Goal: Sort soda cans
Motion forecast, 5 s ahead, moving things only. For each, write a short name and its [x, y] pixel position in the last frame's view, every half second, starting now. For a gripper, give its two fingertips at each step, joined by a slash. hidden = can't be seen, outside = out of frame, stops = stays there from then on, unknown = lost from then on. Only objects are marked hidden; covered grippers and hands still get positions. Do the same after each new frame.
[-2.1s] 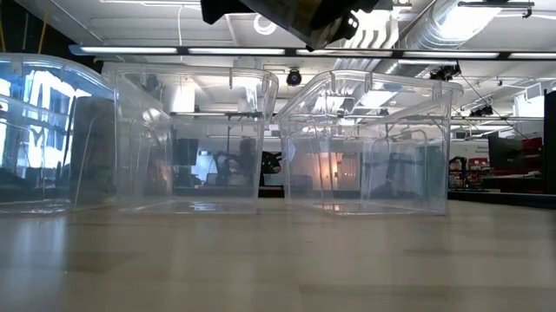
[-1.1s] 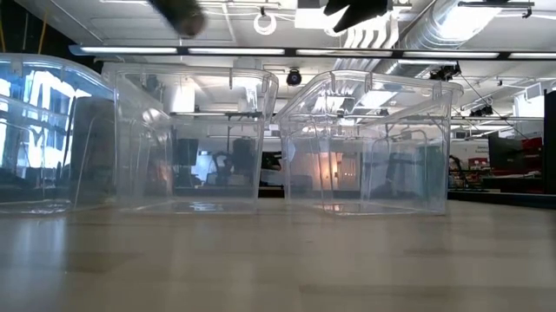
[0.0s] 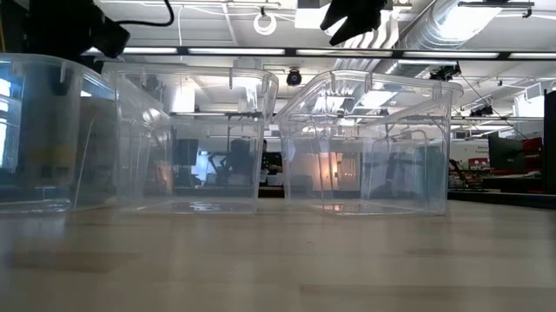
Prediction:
white can with yellow band: [50, 130] [57, 142] stops
silver can with red mark: hidden hidden hidden hidden hidden hidden hidden hidden hidden [108, 30] [140, 14]
robot's left gripper: [50, 103]/[59, 95] [61, 108]/[72, 98] [64, 97]/[75, 85] [42, 4]/outside outside outside outside outside outside [95, 0]/outside outside
robot's right gripper: [320, 30]/[330, 44] [320, 29]/[330, 45] [320, 29]/[330, 45] [320, 30]/[331, 45] [319, 33]/[333, 49] [321, 38]/[336, 52] [321, 38]/[336, 52] [324, 42]/[338, 54] [326, 45]/[339, 56] [329, 50]/[341, 60] [329, 50]/[340, 60]

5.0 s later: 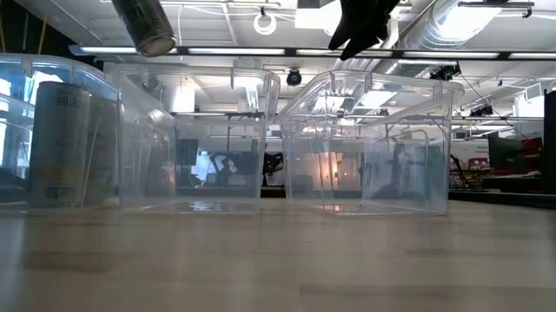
silver can with red mark: [140, 14] [147, 15] [173, 37] [188, 76] [195, 115] [202, 136] [207, 149] [208, 154] stops
robot's left gripper: outside outside [161, 3]/outside [183, 63]/[193, 51] [198, 96]/[205, 88] [199, 122]/[205, 114] [205, 123]/[211, 113] [203, 123]/[212, 111] [232, 60]/[243, 39] [235, 46]/[243, 6] [218, 48]/[231, 5]
robot's right gripper: [329, 50]/[340, 60] [332, 52]/[342, 61] [333, 49]/[343, 62] [346, 47]/[356, 62] [351, 44]/[360, 60] [349, 43]/[360, 60] [348, 43]/[360, 60] [349, 44]/[360, 60] [355, 40]/[370, 54] [398, 104]/[424, 102] [408, 132]/[433, 131]

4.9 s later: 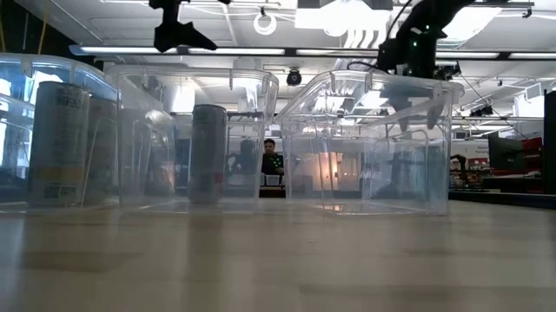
green Sprite can: [431, 171] [431, 171] [431, 171] [389, 114] [355, 80] [349, 127] [350, 152] [362, 165] stops
clear plastic bin: [367, 144] [367, 144] [367, 144] [367, 144] [367, 144] [370, 143] [379, 139] [381, 143] stops
robot's left gripper: [217, 48]/[229, 4] [223, 44]/outside [223, 44]/outside [224, 6]/outside outside [206, 1]/outside [206, 3]/outside [206, 5]/outside [206, 5]/outside [208, 1]/outside outside
robot's right gripper: [404, 129]/[430, 128] [412, 143]/[437, 141] [417, 173]/[442, 172] [400, 133]/[418, 134] [339, 59]/[354, 79] [337, 135]/[359, 144] [335, 149]/[359, 156] [337, 146]/[361, 151] [328, 62]/[343, 72] [549, 21]/outside outside

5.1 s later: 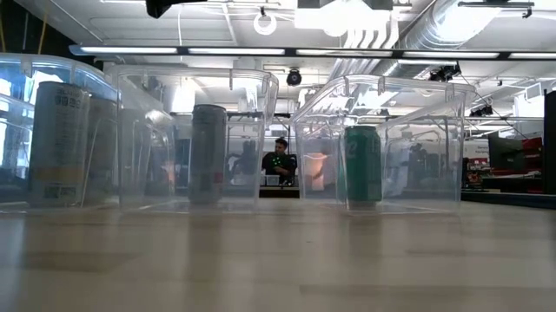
silver can with red mark: hidden hidden hidden [300, 35] [258, 87] [249, 93] [250, 99] [259, 109] [272, 125] [277, 145] [275, 145]
clear plastic bin: [192, 139] [192, 139] [192, 139] [192, 139] [192, 139] [192, 139] [203, 139] [227, 139] [238, 139] stops
robot's left gripper: outside outside [210, 2]/outside [211, 2]/outside [207, 11]/outside [223, 64]/[232, 28] [223, 87]/[224, 86] [232, 109]/[232, 109] [243, 130]/[243, 130] [230, 106]/[230, 106] outside
robot's right gripper: outside outside outside outside/[313, 3] [257, 69]/[267, 86] [260, 68]/[268, 84] [257, 75]/[265, 91] [268, 81]/[274, 96] [261, 67]/[269, 91] [261, 58]/[268, 77] [259, 16]/[268, 38]

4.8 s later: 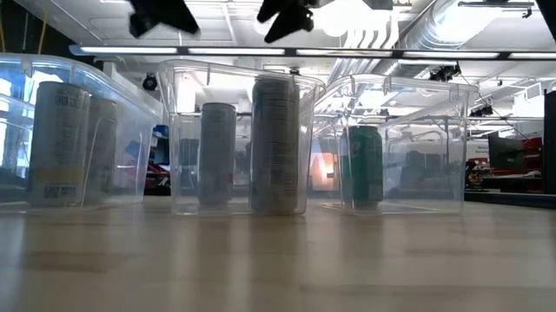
green Sprite can: hidden hidden hidden hidden hidden hidden hidden hidden [52, 9] [284, 10] [327, 28]
robot's left gripper: [199, 36]/[199, 36] outside outside outside outside outside outside outside outside outside [318, 38]/[318, 21]
robot's right gripper: [259, 24]/[266, 43] outside/[275, 26] outside outside outside outside outside outside outside outside outside

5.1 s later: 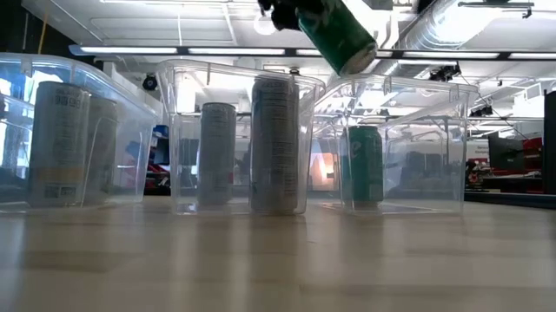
silver can with red mark: [216, 154] [216, 154] [207, 154] [199, 154] stops
green Sprite can: [363, 166] [363, 166] [344, 167] [330, 167] stops
silver can with red mark: [275, 145] [275, 145] [249, 144] [228, 144] [222, 144] [216, 144] [216, 144] [220, 144] stops
green Sprite can: [335, 32] [346, 72] [321, 109] [308, 126] [312, 137] [316, 148] [334, 184] [341, 184] stops
clear plastic bin: [239, 139] [239, 139] [210, 138] [187, 138] [183, 138] [178, 138] [178, 138] [182, 138] stops
clear plastic bin: [385, 146] [385, 146] [362, 146] [346, 146] [344, 146] [341, 146] [341, 146] [347, 146] stops
robot's left gripper: [322, 33]/[321, 15] [336, 75]/[341, 59] [304, 99]/[306, 91] [287, 107]/[283, 100] [302, 135]/[298, 127] [307, 138]/[306, 130] [306, 140]/[306, 128] [340, 105]/[331, 104] [356, 132]/[347, 133] [336, 148]/[332, 145] [331, 102]/[328, 92]
robot's right gripper: [415, 15]/[415, 15] [462, 107]/[462, 107] [421, 137]/[421, 137] [395, 149]/[395, 149] [395, 144]/[395, 144] [396, 145]/[396, 145] [396, 145]/[396, 145] [410, 98]/[410, 98] [412, 85]/[412, 85] [395, 72]/[395, 72] [358, 25]/[358, 25]

